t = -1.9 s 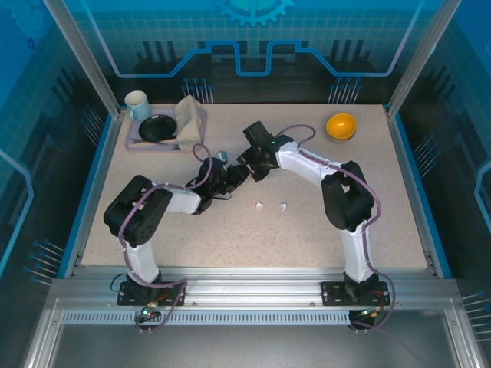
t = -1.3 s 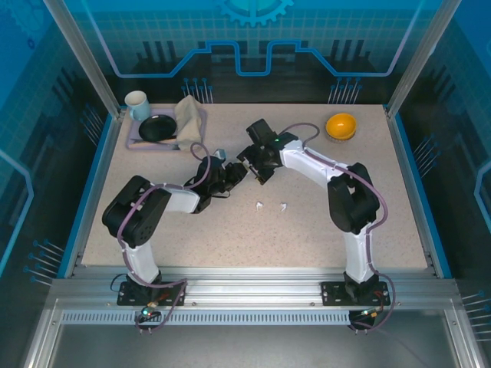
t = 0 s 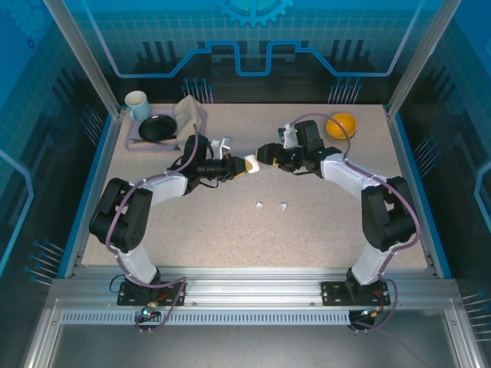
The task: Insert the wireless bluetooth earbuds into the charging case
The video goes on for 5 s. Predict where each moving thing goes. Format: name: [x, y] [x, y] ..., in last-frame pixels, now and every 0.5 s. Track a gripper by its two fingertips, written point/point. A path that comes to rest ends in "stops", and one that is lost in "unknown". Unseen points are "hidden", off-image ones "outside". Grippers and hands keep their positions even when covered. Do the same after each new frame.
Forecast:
white charging case: [252, 164] [252, 166] [258, 166] [267, 174] stops
robot's left gripper: [248, 169]/[250, 168] [247, 171]/[249, 170] [248, 166]/[249, 166] [250, 164]/[250, 164] [236, 164]/[245, 157] [227, 165]/[238, 156] stops
robot's right gripper: [257, 157]/[269, 162] [258, 163]/[270, 167] [270, 170]/[280, 176] [264, 166]/[270, 170] [274, 171]/[283, 176] [276, 177]/[286, 180] [274, 183]/[282, 190] [273, 179]/[280, 187] [271, 179]/[277, 186] [273, 182]/[275, 184] [277, 184]/[277, 184]

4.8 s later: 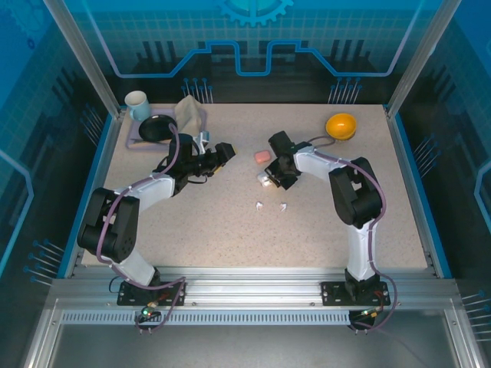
white charging case: [265, 179] [266, 174] [263, 171] [258, 171] [257, 171] [257, 170] [255, 170] [253, 159] [250, 150] stops
robot's left gripper: [224, 162]/[236, 152] [227, 163]/[239, 151] [240, 165]/[250, 155] [252, 173]/[256, 167] [253, 176]/[256, 171] [255, 174]/[257, 172] [253, 175]/[254, 174] [242, 164]/[245, 165] [251, 154]/[253, 156] stops
robot's right gripper: [275, 183]/[275, 183] [280, 176]/[281, 176] [270, 169]/[270, 169] [261, 166]/[261, 166] [260, 166]/[260, 166] [260, 165]/[260, 165] [268, 146]/[277, 147] [275, 153]/[285, 159] [266, 143]/[273, 150] [262, 143]/[266, 146] [260, 145]/[263, 147]

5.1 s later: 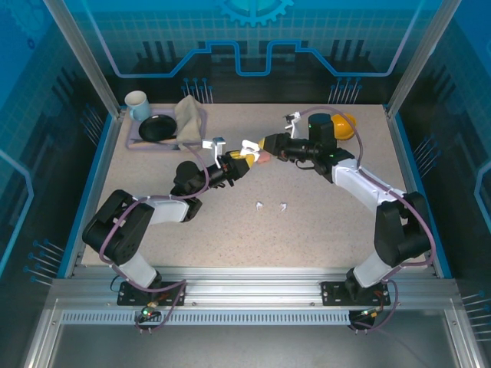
white charging case: [250, 150] [251, 149] [252, 145] [254, 148] [255, 151] [254, 153] [253, 153] [254, 153] [239, 166] [231, 159] [224, 151]
robot's left gripper: [251, 154]/[253, 156] [251, 153]/[253, 155] [248, 154]/[254, 159] [247, 150]/[251, 156] [249, 158]/[253, 162] [251, 159]/[255, 163] [253, 157]/[256, 160] [254, 157]/[255, 159] [238, 170]/[241, 172] [225, 151]/[229, 154] [220, 148]/[224, 151]
robot's right gripper: [259, 145]/[262, 147] [258, 148]/[258, 148] [259, 141]/[259, 141] [261, 145]/[261, 145] [262, 148]/[262, 148] [261, 148]/[261, 148] [260, 149]/[260, 149] [261, 149]/[263, 149] [269, 149]/[284, 153] [257, 197]/[275, 201] [251, 198]/[265, 202]

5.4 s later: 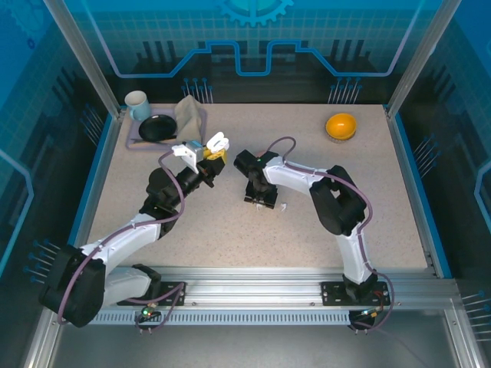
white charging case: [218, 145] [218, 145] [218, 146] [218, 146] [221, 150] [238, 149] [245, 141] [247, 136] stops
robot's left gripper: [219, 147]/[224, 150] [219, 148]/[224, 151] [219, 149]/[223, 152] [219, 150]/[224, 153] [221, 153]/[226, 156] [236, 152]/[240, 157] [248, 144]/[252, 149] [250, 139]/[254, 144] stops
robot's right gripper: [254, 202]/[267, 206] [255, 203]/[265, 206] [257, 204]/[265, 206] [258, 204]/[263, 205] [265, 186]/[270, 188] [274, 135]/[279, 137] [259, 124]/[264, 125] [248, 132]/[252, 132] [249, 130]/[253, 130] [246, 132]/[250, 132] [247, 135]/[251, 135]

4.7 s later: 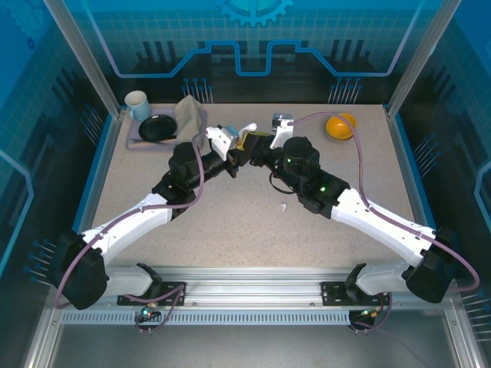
white charging case: [247, 134] [247, 135] [248, 138] [249, 143] [250, 147] [248, 150] [244, 151] [239, 153] [235, 153] stops
white earbud: hidden hidden hidden hidden [248, 153] [245, 154] [241, 156] [236, 158] [232, 158] stops
robot's left gripper: [249, 138]/[253, 143] [249, 139]/[253, 144] [249, 141]/[253, 145] [249, 146]/[253, 150] [252, 151]/[256, 156] [254, 154]/[258, 159] [245, 156]/[249, 160] [238, 158]/[242, 162] [234, 157]/[238, 162] stops
robot's right gripper: [247, 134]/[251, 134] [246, 136]/[253, 136] [245, 132]/[259, 134] [250, 134]/[265, 137] [260, 152]/[260, 152] [254, 153]/[254, 153] [277, 166]/[288, 169] [280, 198]/[298, 202] [277, 199]/[292, 203] [279, 203]/[292, 206] [280, 205]/[290, 207]

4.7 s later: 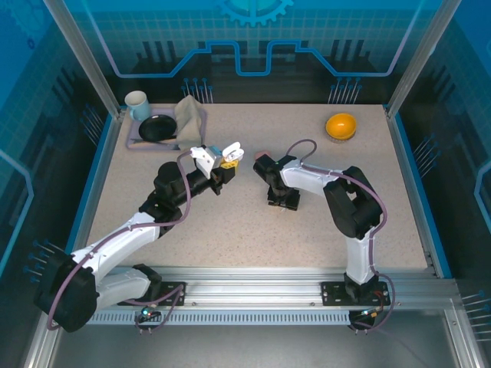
white charging case: [233, 153] [233, 153] [233, 153] [233, 153] [237, 152] [245, 148] [254, 143] stops
white earbud: [230, 157] [230, 157] [230, 157] [230, 157] [233, 157] [241, 152] [250, 146] stops
robot's left gripper: [233, 156]/[237, 160] [233, 156]/[237, 160] [233, 156]/[237, 161] [233, 157]/[237, 161] [235, 156]/[239, 160] [245, 154]/[249, 159] [255, 147]/[257, 151] [258, 147]/[260, 152] stops
robot's right gripper: [280, 205]/[292, 207] [280, 204]/[289, 207] [281, 205]/[287, 206] [284, 204]/[290, 205] [284, 179]/[290, 180] [291, 134]/[298, 133] [279, 128]/[286, 126] [268, 133]/[274, 131] [265, 133]/[271, 131] [265, 136]/[271, 134] [264, 138]/[269, 136]

